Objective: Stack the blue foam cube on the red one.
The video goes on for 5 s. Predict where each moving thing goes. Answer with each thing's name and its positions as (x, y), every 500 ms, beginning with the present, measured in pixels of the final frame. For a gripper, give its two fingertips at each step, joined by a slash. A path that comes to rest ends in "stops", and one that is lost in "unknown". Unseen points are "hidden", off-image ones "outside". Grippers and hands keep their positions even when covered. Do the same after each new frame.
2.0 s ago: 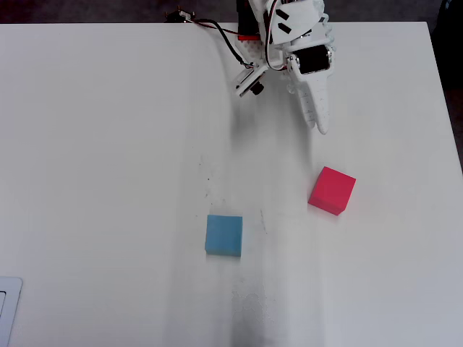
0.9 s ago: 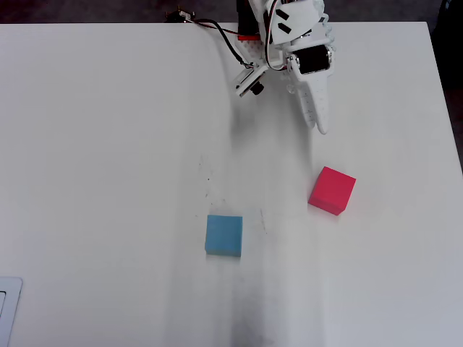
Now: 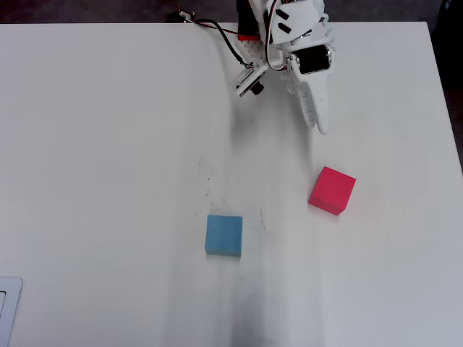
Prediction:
blue foam cube: (224, 236) (224, 236) (224, 236) (224, 236) (224, 236) (225, 235) (226, 232) (228, 227) (289, 188) (330, 172) (336, 179)
white robot gripper: (323, 133)/(312, 128) (314, 133)/(303, 129) (256, 180)/(252, 171) (198, 228)/(200, 214) (216, 257)/(218, 223) (224, 255)/(225, 220) (228, 251)/(228, 219) (231, 243)/(230, 213) (299, 201)/(292, 175) (344, 185)/(332, 161) (351, 194)/(339, 168)

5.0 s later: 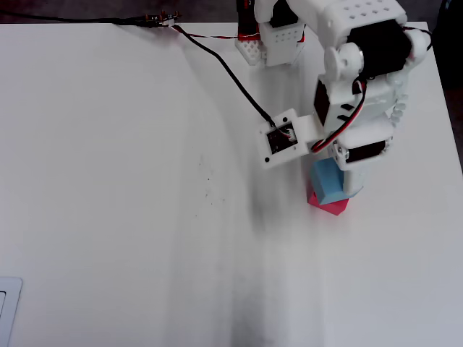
white robot gripper: (351, 194)/(339, 168) (351, 195)/(339, 168) (351, 194)/(336, 160) (342, 142)/(325, 117) (337, 131)/(322, 113) (333, 131)/(320, 119) (329, 131)/(318, 125) (327, 131)/(316, 127) (320, 133)/(310, 129) stops

